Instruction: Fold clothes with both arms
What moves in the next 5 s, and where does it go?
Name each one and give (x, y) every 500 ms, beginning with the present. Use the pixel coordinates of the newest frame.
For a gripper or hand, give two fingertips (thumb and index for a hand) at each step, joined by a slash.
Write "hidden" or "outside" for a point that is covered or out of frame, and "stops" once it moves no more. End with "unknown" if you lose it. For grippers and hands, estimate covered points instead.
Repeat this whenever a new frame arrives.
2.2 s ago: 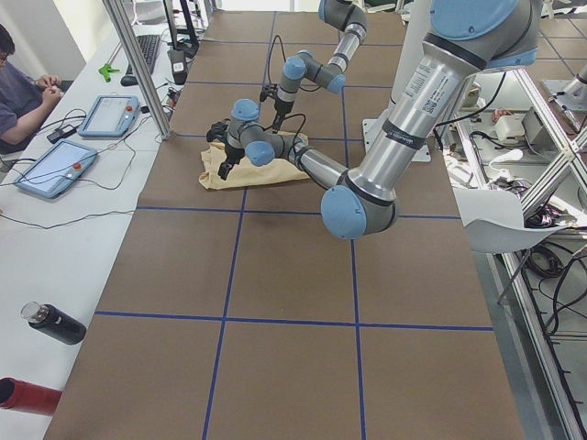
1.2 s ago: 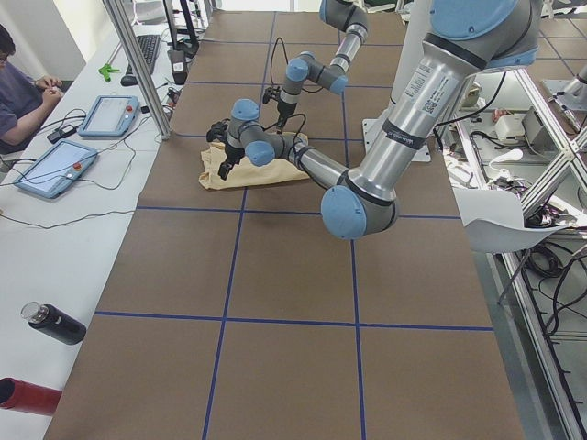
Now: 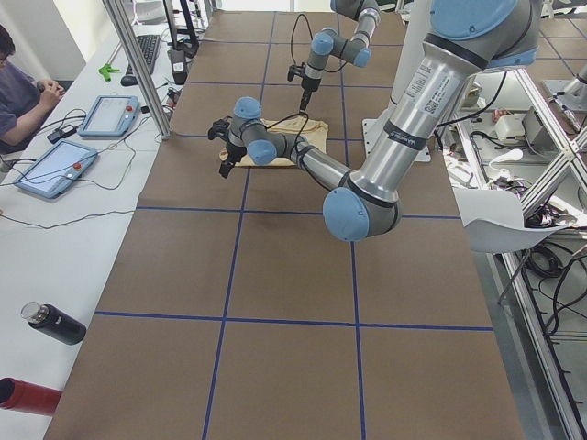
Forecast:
robot's left gripper: (225, 177)/(238, 162) (226, 177)/(239, 163) (227, 179)/(239, 164) (227, 178)/(239, 164) (227, 178)/(239, 163) (227, 177)/(239, 163) (227, 177)/(239, 162) (227, 176)/(240, 162) (227, 176)/(240, 162) (229, 175)/(242, 160) (256, 171)/(265, 154)
robot's right gripper: (301, 116)/(303, 109) (289, 128)/(293, 116) (286, 133)/(290, 119) (286, 134)/(289, 119) (286, 133)/(289, 118) (286, 134)/(289, 119) (287, 134)/(289, 118) (287, 126)/(289, 110) (293, 113)/(293, 97) (293, 111)/(294, 96) (298, 111)/(300, 99)

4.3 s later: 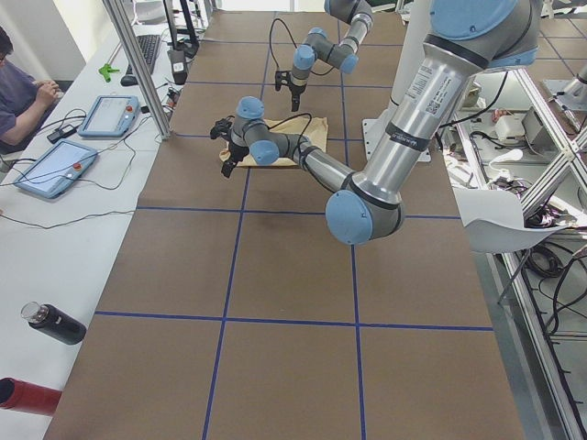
human hand on the left: (51, 83)/(57, 87) (51, 83)/(57, 87) (51, 83)/(57, 86) (52, 83)/(59, 87) (50, 84)/(58, 90) (44, 85)/(51, 91) stops
robot's left gripper: (227, 176)/(240, 162) (238, 173)/(249, 157) (278, 170)/(284, 152) (306, 171)/(309, 154) (315, 167)/(317, 155) (320, 165)/(321, 155) (321, 161)/(321, 158) stops
robot's right gripper: (294, 111)/(294, 95) (294, 113)/(296, 100) (301, 109)/(303, 98) (302, 108)/(304, 97) (303, 109)/(304, 98) (303, 109)/(305, 98) (304, 110)/(306, 99) (305, 117)/(308, 107) (302, 124)/(305, 115) (303, 125)/(305, 118) (304, 125)/(305, 121)

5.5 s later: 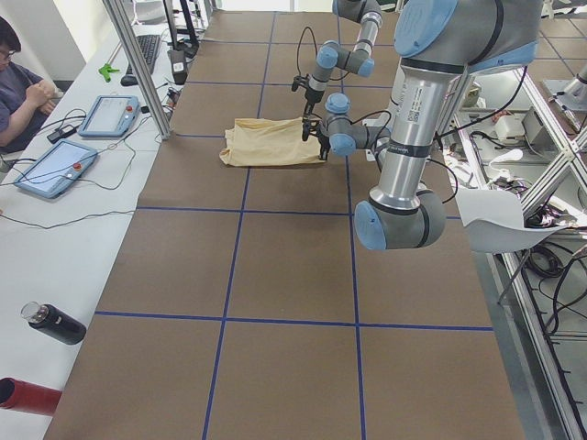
pale yellow garment: (275, 142) (281, 140) (292, 139) (303, 138) (297, 140) (291, 141) (288, 144) stops
robot's left gripper: (321, 159)/(321, 158) (329, 144)/(329, 144) (354, 128)/(354, 128) (343, 132)/(343, 131) (321, 126)/(321, 126) (296, 134)/(296, 134) (281, 149)/(281, 149) (267, 154)/(270, 150) (252, 165)/(265, 151) stops
robot's right gripper: (304, 123)/(304, 123) (309, 117)/(309, 117) (331, 101)/(331, 101) (324, 102)/(324, 101) (307, 97)/(307, 97) (291, 104)/(291, 104) (278, 116)/(278, 116) (272, 119)/(275, 114) (282, 125)/(289, 115) (295, 133)/(300, 122) (298, 132)/(301, 126)

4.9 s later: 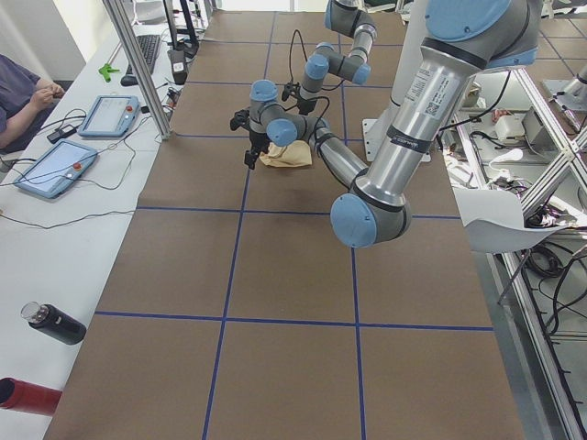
robot's right gripper: (298, 133)/(301, 126) (288, 124)/(288, 124) (255, 116)/(255, 116) (252, 115)/(252, 115) (280, 118)/(283, 113) (287, 124)/(292, 115) (288, 126)/(292, 118) (287, 121)/(287, 120) (272, 111)/(272, 111) (252, 115)/(252, 115) (248, 115)/(248, 115)

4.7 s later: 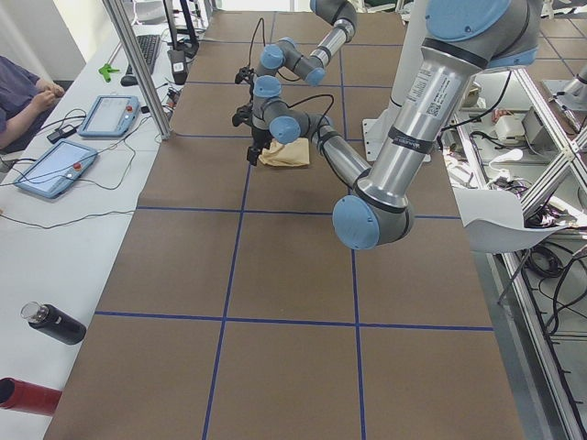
robot's left gripper: (254, 165)/(267, 150) (254, 164)/(267, 149) (254, 164)/(267, 149) (254, 164)/(267, 150) (254, 165)/(267, 150) (254, 164)/(267, 150) (254, 164)/(267, 149) (258, 166)/(271, 151) (249, 182)/(265, 168) (229, 220)/(251, 205) (233, 273)/(252, 251)
robot's right gripper: (250, 115)/(250, 115) (248, 117)/(250, 114) (262, 121)/(269, 111) (279, 130)/(285, 122) (279, 126)/(280, 126) (261, 123)/(263, 121) (248, 124)/(254, 115) (245, 104)/(252, 94) (253, 66)/(256, 56) (267, 37)/(266, 27) (291, 16)/(288, 7)

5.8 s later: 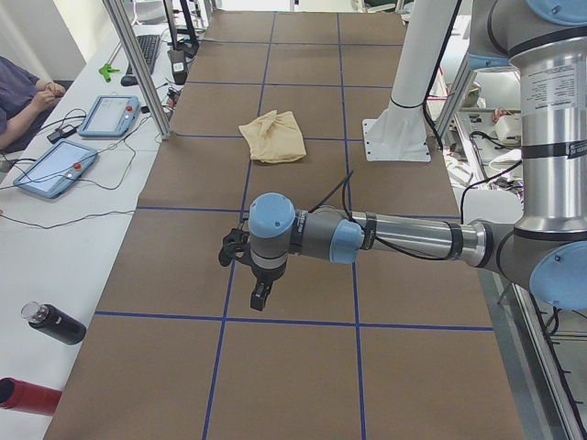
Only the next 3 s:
human hand on the left: (49, 92)/(56, 96) (49, 92)/(57, 97) (50, 91)/(58, 96) (53, 87)/(61, 93) (55, 83)/(64, 90) (33, 66)/(35, 68) (8, 47)/(2, 43)
human hand on the right: (59, 88)/(64, 93) (59, 88)/(65, 93) (59, 88)/(65, 93) (59, 88)/(65, 93) (59, 88)/(64, 93) (74, 91)/(80, 93) (90, 95)/(98, 93)

